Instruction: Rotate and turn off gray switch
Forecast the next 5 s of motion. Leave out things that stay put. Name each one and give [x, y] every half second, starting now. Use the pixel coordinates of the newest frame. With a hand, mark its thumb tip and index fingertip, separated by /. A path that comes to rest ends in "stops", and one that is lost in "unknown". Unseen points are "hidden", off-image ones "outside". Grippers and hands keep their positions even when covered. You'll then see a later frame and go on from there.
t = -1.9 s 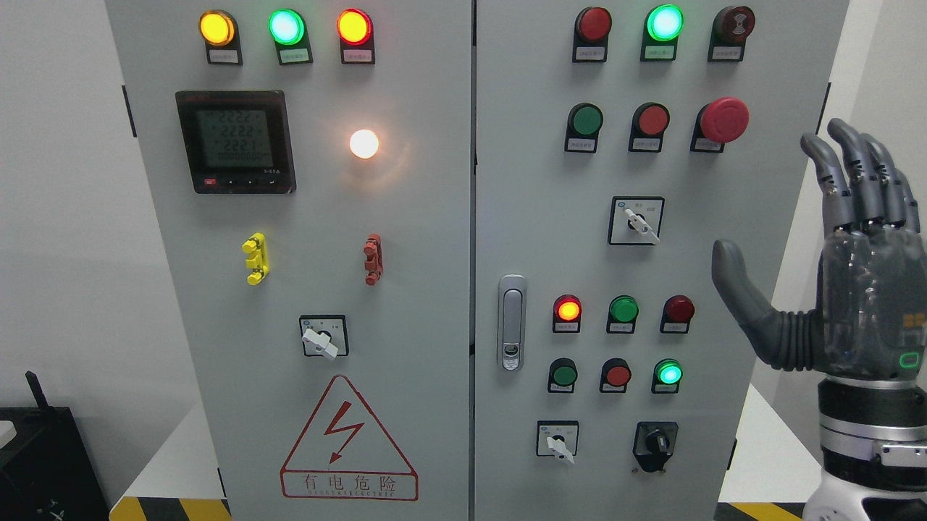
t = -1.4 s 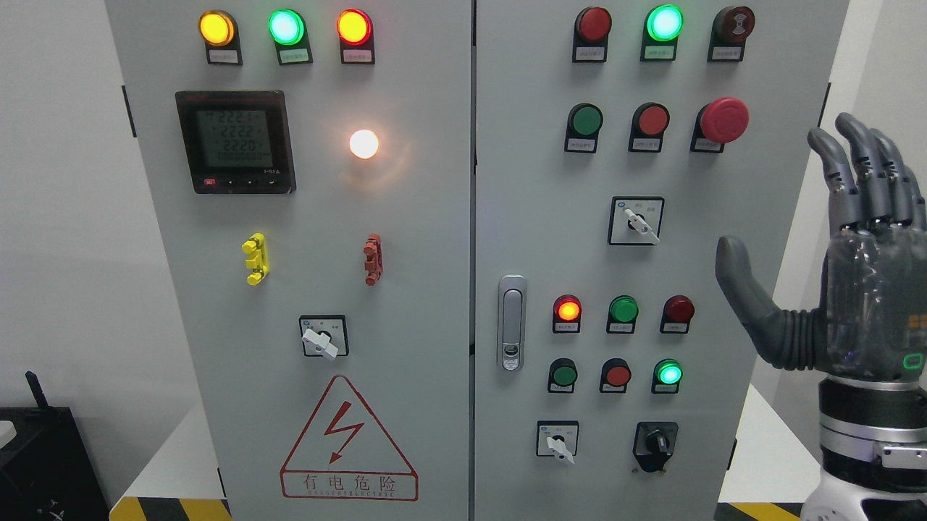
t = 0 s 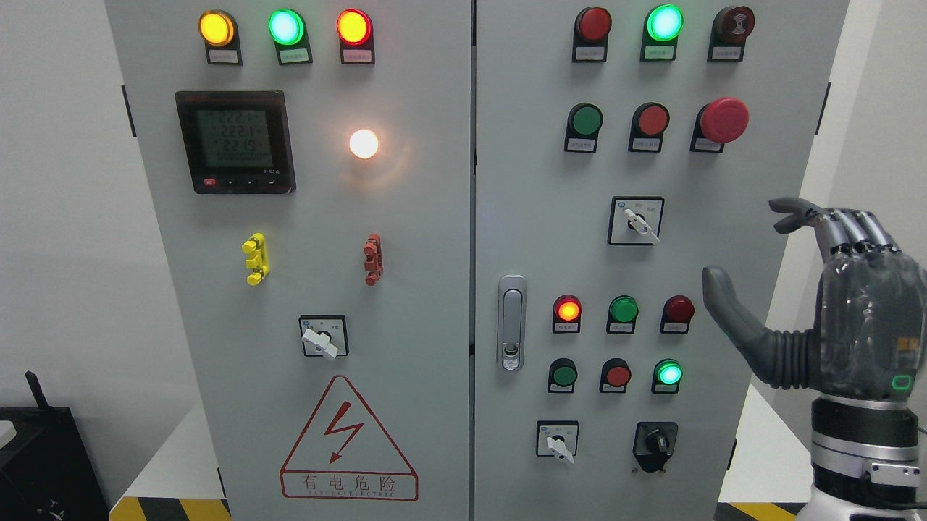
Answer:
gray five-fingered robot hand: [713, 271]/[778, 227] [698, 275]/[750, 247] [665, 263]/[714, 252] [637, 254]/[687, 244] [613, 249]/[665, 236] [608, 243]/[661, 232] [615, 230]/[659, 226] stops

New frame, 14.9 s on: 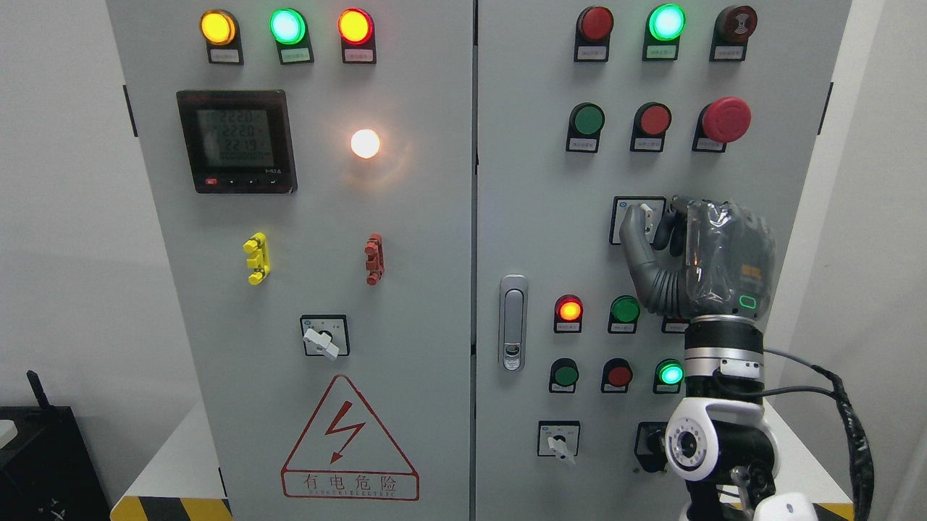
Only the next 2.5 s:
gray five-fingered robot hand: [634, 208]/[656, 247] [640, 216]/[671, 253] [639, 224]/[669, 259] [618, 266]/[645, 269] [607, 302]/[643, 244] [609, 329]/[666, 232]

